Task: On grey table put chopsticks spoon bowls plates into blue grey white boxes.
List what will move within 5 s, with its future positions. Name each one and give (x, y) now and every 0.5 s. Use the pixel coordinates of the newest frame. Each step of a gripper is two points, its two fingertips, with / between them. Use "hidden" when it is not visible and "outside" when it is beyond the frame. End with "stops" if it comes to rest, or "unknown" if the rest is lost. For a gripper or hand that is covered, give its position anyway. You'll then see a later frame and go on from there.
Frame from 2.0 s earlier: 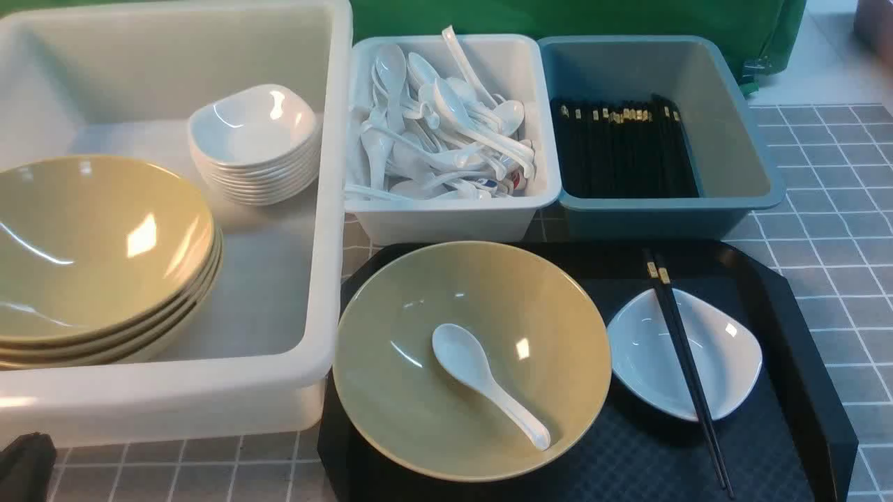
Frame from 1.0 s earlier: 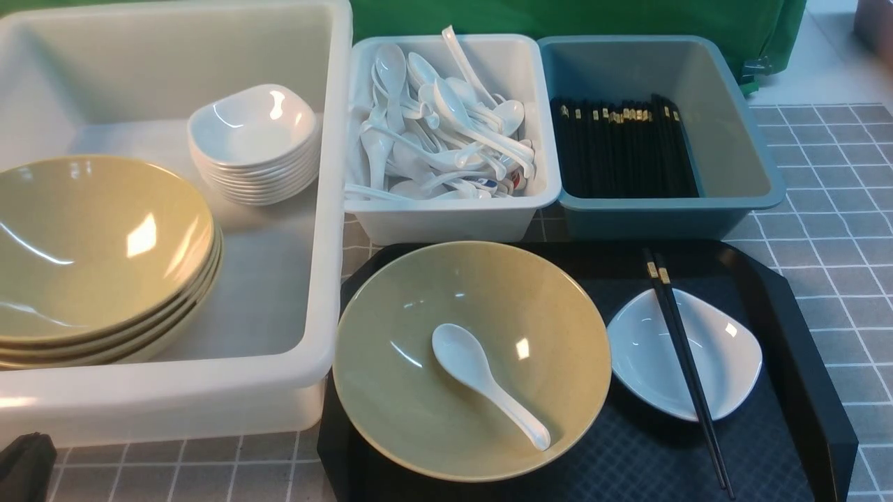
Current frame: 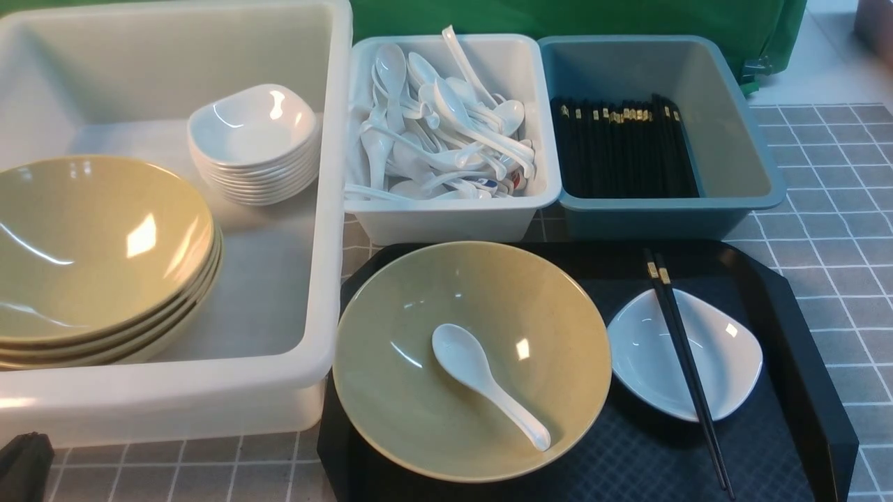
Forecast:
black chopsticks with gold bands: (688, 364) (688, 364) (688, 364) (688, 364) (688, 364) (688, 364) (688, 364) (693, 309) (702, 217) (710, 125) (664, 63)
robot's left gripper: (36, 447)/(36, 447) (89, 426)/(89, 426) (106, 412)/(106, 412) (55, 295)/(55, 295) (116, 284)/(116, 284) (368, 253)/(368, 253) (411, 272)/(411, 272) (413, 270)/(413, 270) (415, 267)/(415, 267) (455, 160)/(455, 160) (477, 42)/(477, 42)
robot's right gripper: outside outside outside outside (837, 315)/(840, 312) (715, 339)/(721, 335) (661, 349)/(716, 332) (666, 354)/(702, 343) (689, 331)/(706, 325) (684, 126)/(701, 121) (649, 9)/(664, 9)

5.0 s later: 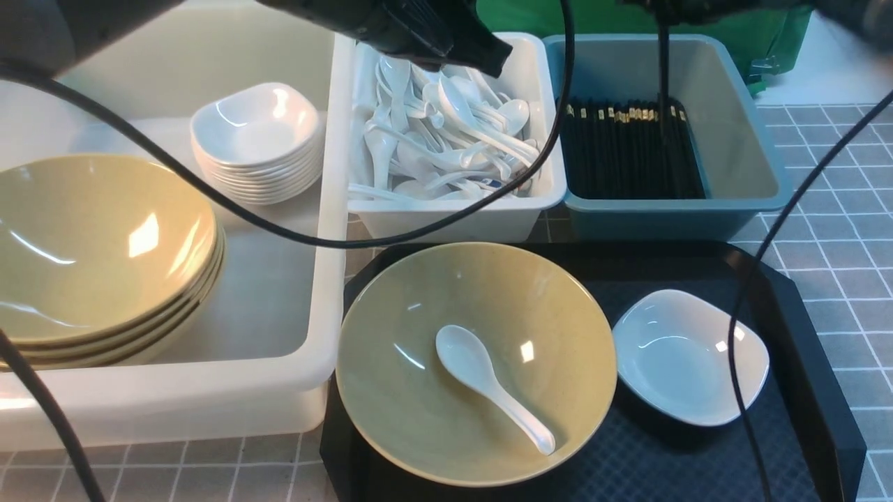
black chopsticks with gold bands: (664, 63) (632, 152) (627, 152) hidden (627, 152) stops
white soup spoon: (484, 381) (484, 381) (484, 381) (484, 381) (480, 383) (452, 145) (470, 135) (488, 125) (495, 121) stops
large beige bowl: (472, 361) (472, 361) (472, 361) (472, 361) (472, 361) (469, 357) (469, 357) (469, 357) (479, 349) (497, 335) (515, 322)
robot's left gripper: (477, 42)/(477, 42) (458, 105)/(458, 105) (330, 271)/(330, 271) (297, 338)/(297, 338) (299, 320)/(299, 320) (312, 280)/(312, 280) (343, 286)/(343, 286) (356, 196)/(356, 196) (413, 181)/(433, 201) (418, 230)/(443, 264) (452, 268)/(456, 272)
robot's right gripper: (649, 9)/(664, 9) (646, 99)/(692, 93) (610, 142)/(649, 112) (488, 378)/(519, 332) (483, 426)/(503, 399) (461, 176)/(468, 167) (469, 55)/(482, 48) (493, 2)/outside (560, 99)/(587, 69) (685, 225)/(703, 198) (684, 219)/(702, 191)

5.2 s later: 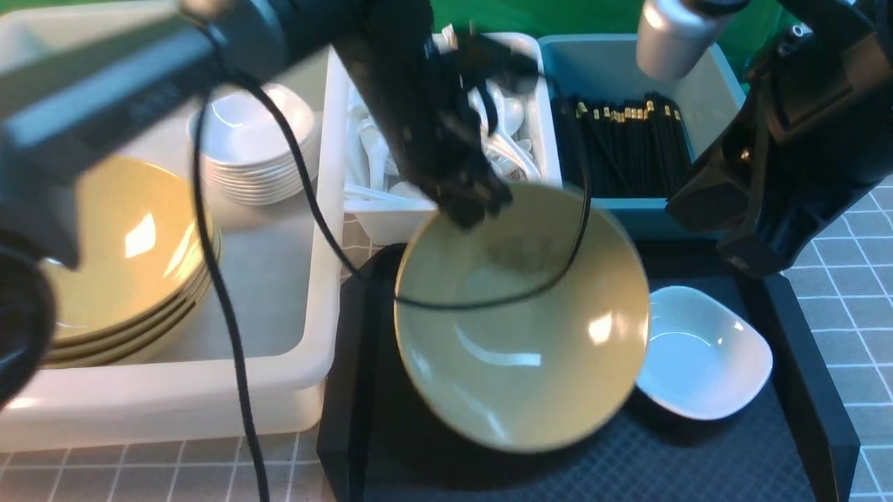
large beige bowl: (522, 317) (348, 278) (174, 239) (68, 226) (66, 239) stops
small white dish: (695, 351) (693, 351) (692, 351) (691, 351) (691, 351) (691, 351) (691, 351) (691, 351) (568, 267) (362, 125) (203, 23)
robot's left gripper: (472, 220)/(473, 220) outside outside outside outside (268, 134)/(303, 147) (594, 272)/(605, 282) (604, 324)/(655, 352) (655, 342)/(660, 344) (438, 8)/(440, 8) outside
robot's right gripper: (683, 217)/(702, 189) (606, 203)/(609, 199) (550, 231)/(552, 225) (546, 236)/(548, 231) (552, 244)/(554, 238) (693, 259)/(696, 254) outside outside outside (787, 294)/(791, 288) (594, 226)/(598, 221)

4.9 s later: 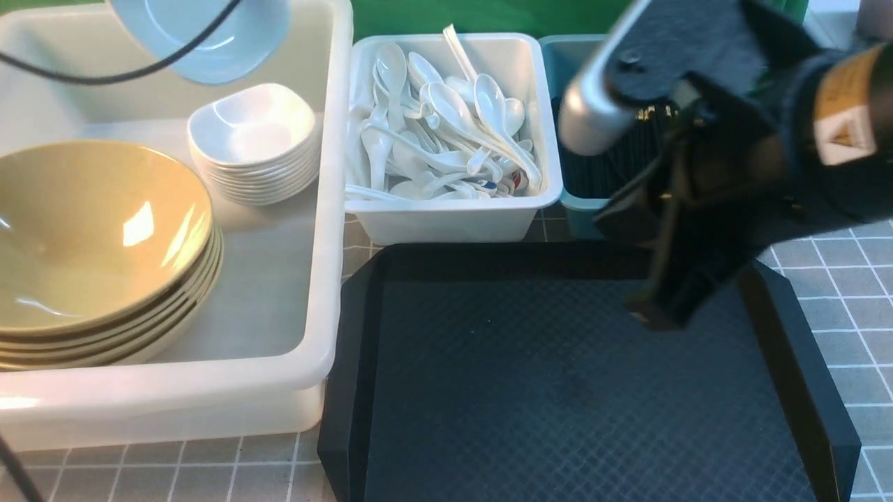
small white dish: (198, 13) (224, 65) (249, 118) stops
robot's left gripper: outside (213, 86)/(215, 86) (193, 87)/(242, 98) outside outside (10, 358)/(10, 358) outside outside stops
robot's right gripper: (613, 229)/(617, 223) (552, 235)/(556, 230) (550, 223)/(554, 218) (586, 229)/(590, 223) (710, 132)/(715, 126) (830, 189)/(836, 181) outside outside outside outside outside

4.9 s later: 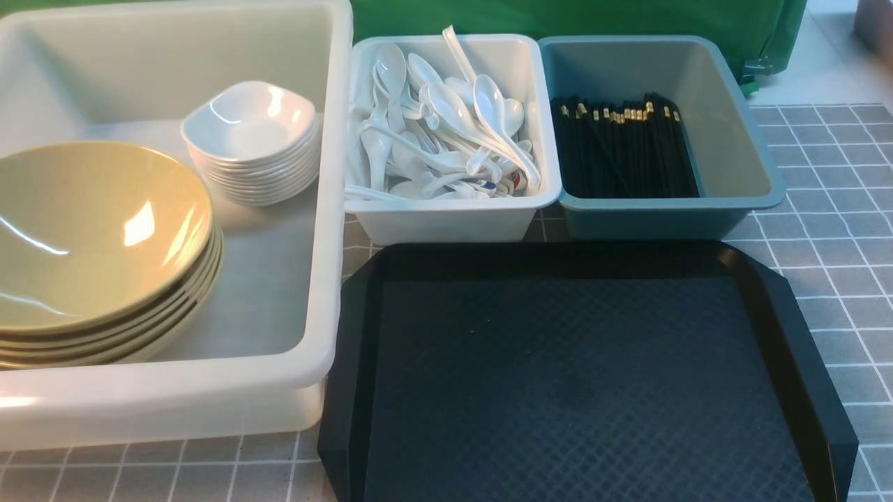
robot's left gripper: outside outside outside outside outside (28, 448)/(29, 448) (28, 448)/(29, 448) (28, 448)/(29, 448) (33, 448)/(34, 448) (40, 448)/(41, 448) (42, 448)/(43, 448)

